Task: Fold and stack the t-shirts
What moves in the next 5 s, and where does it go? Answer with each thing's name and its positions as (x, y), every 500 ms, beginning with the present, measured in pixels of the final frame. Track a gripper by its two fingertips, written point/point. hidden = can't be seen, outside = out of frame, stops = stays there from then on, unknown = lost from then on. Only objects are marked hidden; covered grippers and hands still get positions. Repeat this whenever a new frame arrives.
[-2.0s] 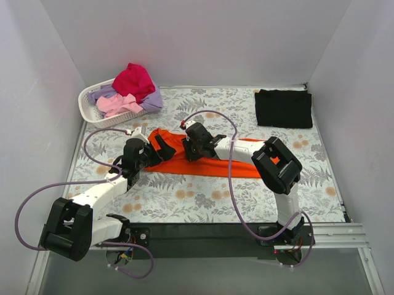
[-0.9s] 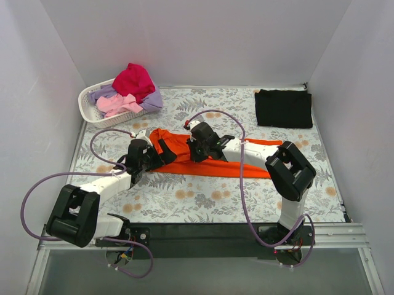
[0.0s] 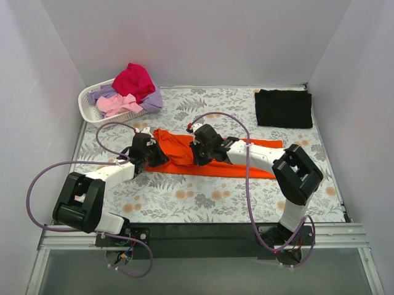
orange t-shirt: (212, 157) (212, 157) (212, 157) (212, 157) (212, 157) (216, 154) (218, 150) (217, 154) stops
robot's left gripper: (167, 159)/(169, 159) (171, 164)/(173, 163) (168, 164)/(170, 163) (160, 167)/(172, 162) (158, 154)/(176, 146) (167, 148)/(184, 140) (175, 129)/(191, 122) (182, 116)/(197, 110) (194, 110)/(210, 108) (203, 106)/(218, 106) (202, 107)/(217, 107)
robot's right gripper: (193, 163)/(195, 162) (196, 164)/(197, 163) (196, 164)/(198, 163) (197, 166)/(201, 164) (215, 152)/(228, 147) (246, 154)/(260, 153) (243, 161)/(257, 161) (225, 182)/(239, 180) (208, 192)/(221, 188) (194, 185)/(208, 180) (199, 171)/(216, 163)

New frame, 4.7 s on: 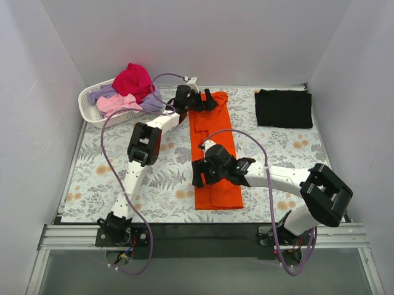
orange t-shirt: (215, 152) (215, 152) (215, 152) (215, 152) (215, 152) (215, 152) (215, 152) (215, 152) (214, 160) (213, 157) (212, 152)
robot's left gripper: (203, 106)/(218, 106) (198, 99)/(214, 99) (186, 136)/(205, 136) (186, 187)/(205, 185) (190, 207)/(207, 205) (195, 208)/(210, 207) (195, 208)/(203, 207) (197, 206)/(199, 206) (198, 217)/(201, 218) (196, 217)/(198, 217) (197, 189)/(199, 189)
robot's right gripper: (193, 183)/(206, 177) (214, 164)/(235, 157) (227, 174)/(247, 169) (228, 190)/(246, 187) (230, 201)/(247, 199) (230, 203)/(244, 201) (231, 205)/(239, 204) (235, 204)/(237, 204) (235, 215)/(237, 214) (234, 217)/(236, 216) (229, 187)/(230, 187)

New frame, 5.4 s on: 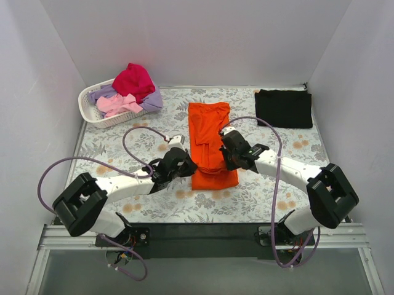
orange t-shirt: (212, 147) (212, 143) (212, 141) (212, 138) (212, 138) (212, 138) (212, 139) (210, 145) (208, 155) (206, 161) (206, 161)
robot's left gripper: (195, 166)/(197, 166) (194, 153)/(196, 152) (194, 149)/(196, 149) (191, 144)/(197, 143) (189, 129)/(209, 127) (206, 160)/(224, 162) (205, 165)/(223, 167) (204, 169)/(222, 172) (202, 179)/(221, 183) (192, 183)/(213, 187) (173, 201)/(192, 198)
robot's right gripper: (227, 165)/(229, 164) (230, 153)/(231, 153) (228, 149)/(230, 148) (228, 143)/(233, 142) (227, 123)/(243, 121) (227, 133)/(242, 130) (211, 148)/(223, 145) (204, 150)/(216, 147) (212, 145)/(225, 141) (227, 171)/(241, 168) (224, 190)/(238, 188)

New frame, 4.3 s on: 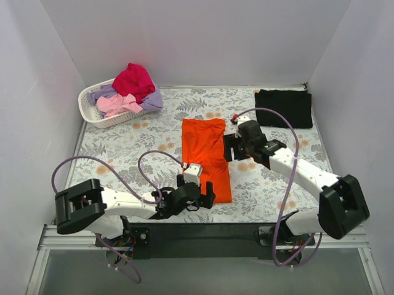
orange t-shirt: (206, 161) (206, 161) (206, 161) (206, 161) (207, 162) (209, 176) (208, 174) (207, 172) (207, 170) (208, 166) (208, 163)
robot's left gripper: (195, 189)/(215, 194) (179, 192)/(199, 191) (175, 202)/(191, 198) (182, 201)/(193, 198) (188, 201)/(190, 201) (194, 216)/(196, 217) (192, 227)/(194, 228) (194, 203)/(196, 203) (190, 175)/(192, 175) (191, 164)/(193, 164) (192, 156)/(193, 156)
robot's right gripper: (224, 155)/(239, 152) (225, 188)/(239, 185) (223, 195)/(236, 194) (222, 195)/(230, 194) (226, 198)/(227, 198) (229, 212)/(231, 211) (232, 224)/(234, 223) (226, 198)/(228, 197) (224, 177)/(226, 176) (226, 164)/(228, 164) (226, 155)/(228, 154)

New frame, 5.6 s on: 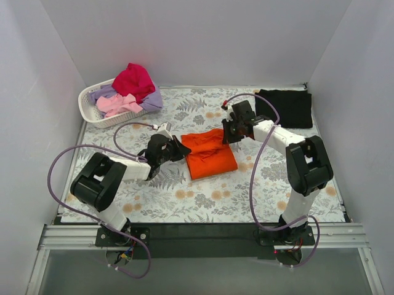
orange t-shirt: (209, 154) (209, 152) (209, 152) (209, 152) (209, 152) (207, 151) (207, 151) (207, 150) (206, 150) (216, 133) (248, 100)
robot's left gripper: (189, 150)/(191, 149) (175, 134)/(191, 128) (193, 151)/(209, 150) (196, 160)/(212, 159) (194, 159)/(210, 158) (188, 154)/(207, 154) (189, 154)/(207, 154) (191, 153)/(208, 153) (193, 153)/(209, 153) (182, 141)/(201, 141) (170, 154)/(189, 152)
robot's right gripper: (223, 142)/(224, 142) (225, 122)/(238, 119) (212, 143)/(222, 140) (204, 141)/(214, 138) (217, 132)/(229, 130) (225, 147)/(235, 148) (222, 150)/(230, 152) (206, 152)/(213, 153) (208, 155)/(209, 155) (221, 130)/(223, 130) (248, 98)/(250, 97)

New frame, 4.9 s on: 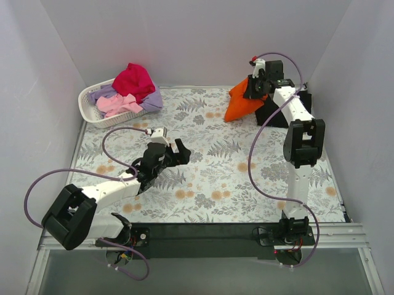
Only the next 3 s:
orange t-shirt: (244, 101) (265, 96) (276, 94) (276, 100) stops
robot's left gripper: (171, 153)/(190, 151) (167, 159)/(186, 157) (166, 164)/(184, 161) (165, 165)/(184, 162) (165, 159)/(184, 155) (160, 147)/(180, 142) (154, 147)/(175, 142)
robot's right gripper: (244, 96)/(245, 96) (266, 91)/(267, 91) (279, 88)/(281, 88) (280, 89)/(302, 86) (271, 99)/(293, 97) (242, 142)/(263, 140) (241, 153)/(261, 151)

